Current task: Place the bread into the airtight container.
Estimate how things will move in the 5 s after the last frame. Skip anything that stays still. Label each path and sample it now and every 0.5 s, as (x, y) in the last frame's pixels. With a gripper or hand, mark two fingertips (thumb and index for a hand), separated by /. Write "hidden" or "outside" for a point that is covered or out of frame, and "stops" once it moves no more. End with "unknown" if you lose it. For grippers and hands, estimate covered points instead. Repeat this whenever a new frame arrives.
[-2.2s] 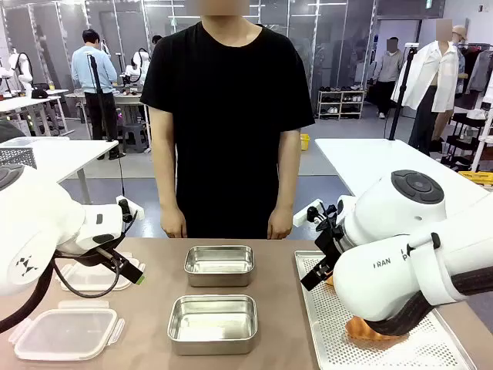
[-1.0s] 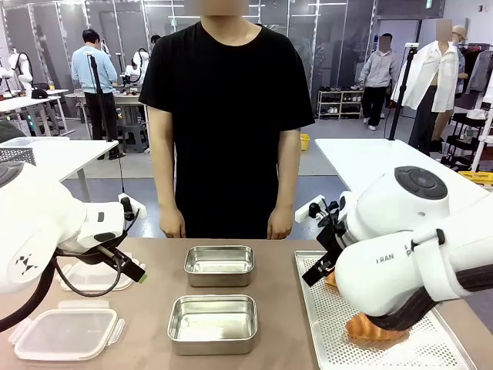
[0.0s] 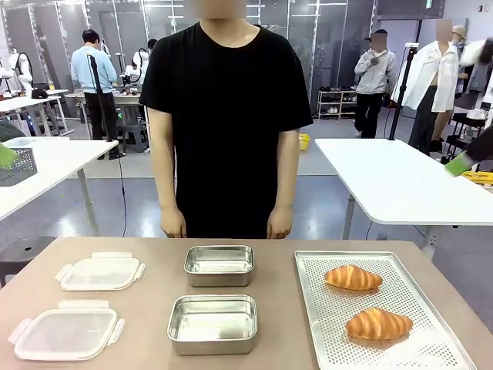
robot's left gripper: (5, 157)/outside outside outside outside outside stops
robot's right gripper: (480, 153)/(455, 167) outside outside outside outside outside outside outside (468, 178)/(488, 213) (422, 240)/(440, 275) (410, 260)/(425, 293)

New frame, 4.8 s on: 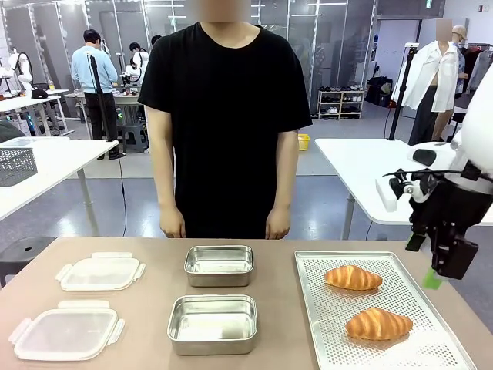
large croissant: (378, 325) (378, 325) (378, 325) (378, 325) (378, 325) (378, 325) (378, 325) (378, 325) (379, 326) (365, 312) (330, 289)
robot's right gripper: (411, 253)/(427, 286) (411, 256)/(426, 289) (410, 258)/(425, 291) (389, 279)/(402, 309) (382, 285)/(396, 315) (377, 294)/(390, 323) (374, 309)/(387, 337) (372, 317)/(385, 344) (373, 323)/(380, 339) (369, 307)/(377, 323) (329, 280)/(334, 297)

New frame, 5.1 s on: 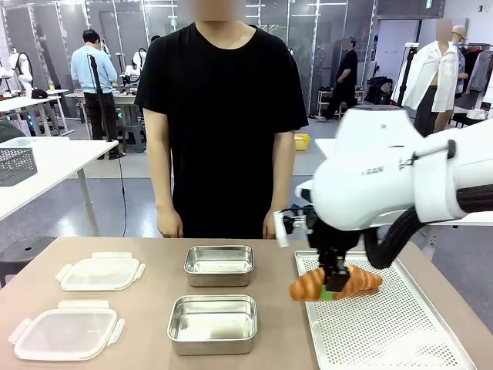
large croissant: (324, 284) (270, 292) (231, 300) (213, 307) (211, 311) (209, 327) stops
hand on the left: (182, 237)/(175, 240) (182, 236)/(175, 240) (183, 234)/(176, 240) (185, 234)/(179, 240) (189, 232)/(182, 238) (195, 229)/(188, 236) (204, 226)/(197, 233) (207, 225)/(200, 232) (187, 228)/(179, 235) (123, 236)/(109, 243) (37, 294)/(21, 302)
hand on the right: (263, 237)/(270, 241) (264, 237)/(271, 241) (266, 237)/(272, 241) (269, 237)/(275, 241) outside outside outside outside outside (261, 235)/(267, 240) (255, 228)/(261, 232)
robot's right gripper: (317, 280)/(321, 298) (261, 283)/(263, 300) (228, 293)/(225, 311) (213, 300)/(209, 317) (213, 296)/(206, 322) (213, 291)/(205, 322) (214, 290)/(205, 321) (213, 290)/(205, 322) (213, 290)/(205, 322) (225, 265)/(212, 296) (304, 232)/(287, 256)

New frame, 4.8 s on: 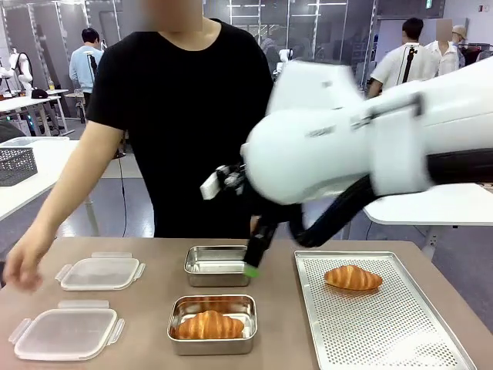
large clear plastic lid: (66, 332) (76, 330) (101, 292) (192, 223) (217, 275) (214, 305) (213, 317) stops
hand on the left: (39, 281)/(21, 289) (34, 314)/(21, 322) (71, 255)/(53, 262) (163, 202)/(153, 230) (182, 258)/(174, 269) (200, 278)/(187, 306) (208, 287)/(207, 333) (206, 290)/(207, 339) (206, 292)/(187, 344) (200, 300)/(157, 354) (188, 317)/(162, 357)
hand on the right: (251, 230)/(257, 235) (261, 223)/(267, 227) (267, 216)/(270, 222) (250, 227)/(252, 237) (262, 275)/(260, 289) (230, 292)/(233, 313) (214, 287)/(214, 334) (221, 290)/(213, 340) (227, 294)/(235, 342) (236, 312)/(267, 353) (243, 321)/(261, 360)
robot's right gripper: (266, 243)/(250, 272) (366, 229)/(346, 245) (397, 235)/(372, 247) (394, 235)/(370, 248) (382, 218)/(361, 236) (379, 224)/(366, 243) (376, 244)/(373, 263) (368, 257)/(371, 276) (361, 263)/(366, 282) (355, 263)/(360, 283) (354, 272)/(358, 289)

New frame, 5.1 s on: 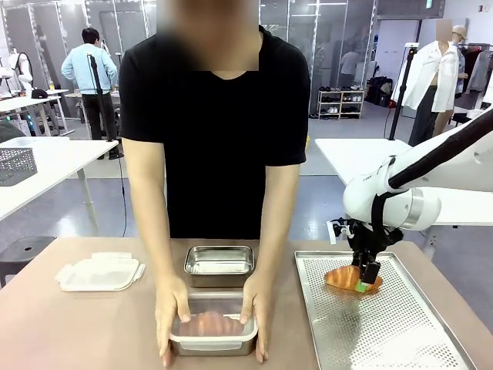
small croissant: (353, 278) (353, 275) (367, 256) (423, 249) (442, 249) (378, 235) (300, 226) (262, 230) (244, 235) (227, 241) (223, 247)
hand on the left: (186, 320)/(163, 357) (169, 253)/(150, 284) (173, 242)/(162, 256) (178, 239)/(171, 246) (183, 237)/(176, 244) (196, 234)/(189, 237) (201, 230)/(196, 230) (192, 229)/(187, 230) (177, 229)/(173, 232) (163, 230)/(160, 235) (171, 230)/(168, 235)
hand on the right: (243, 321)/(260, 361) (244, 284)/(270, 313) (275, 237)/(286, 247) (282, 218)/(286, 222) (282, 224)/(284, 228) (289, 231)/(292, 235) (295, 233)/(299, 238) (285, 233)/(289, 238) (265, 233)/(270, 239) (245, 233)/(250, 239) (254, 235)/(259, 240)
robot's right gripper: (354, 274)/(357, 290) (354, 272)/(357, 285) (356, 253)/(360, 268) (432, 243)/(434, 260) (444, 247)/(446, 266) (382, 228)/(384, 248) (296, 220)/(293, 240) (255, 218)/(251, 236) (236, 229)/(232, 245) (229, 235)/(225, 250) (229, 240)/(225, 254)

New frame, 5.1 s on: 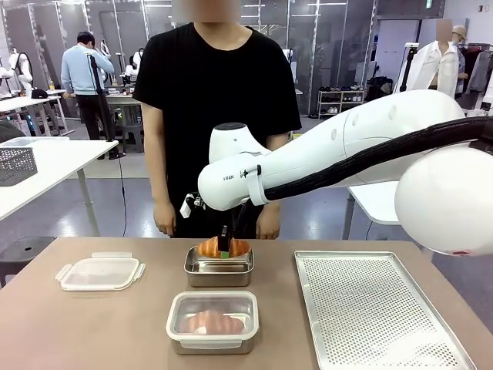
small croissant: (223, 248) (223, 253) (223, 258) (222, 264) stops
small clear plastic lid: (100, 273) (100, 273) (100, 273) (100, 273) (100, 273) (100, 273) (100, 273) (100, 273) (102, 270) (107, 264) (196, 195)
hand on the left: (174, 230)/(171, 235) (179, 231)/(176, 237) (181, 232)/(178, 237) (180, 233)/(177, 237) (180, 233)/(177, 237) (180, 233)/(177, 237) (179, 233)/(175, 238) (173, 231)/(170, 237) (155, 232)/(150, 239) (122, 244)/(110, 249) (177, 188)/(177, 197)
hand on the right: (257, 235)/(262, 240) (262, 236)/(266, 240) (263, 236)/(268, 240) (262, 236)/(268, 240) (262, 236)/(267, 240) (262, 236)/(267, 240) (260, 236)/(266, 240) (255, 235)/(261, 239) (248, 233)/(253, 238) (241, 230)/(246, 234) (218, 189)/(220, 219)
robot's right gripper: (229, 242)/(224, 256) (230, 249)/(225, 264) (227, 243)/(222, 263) (227, 242)/(221, 262) (227, 242)/(221, 262) (227, 242)/(221, 262) (241, 221)/(232, 240) (307, 180)/(290, 199) (392, 165)/(366, 184) (488, 125)/(451, 143) outside/(458, 123)

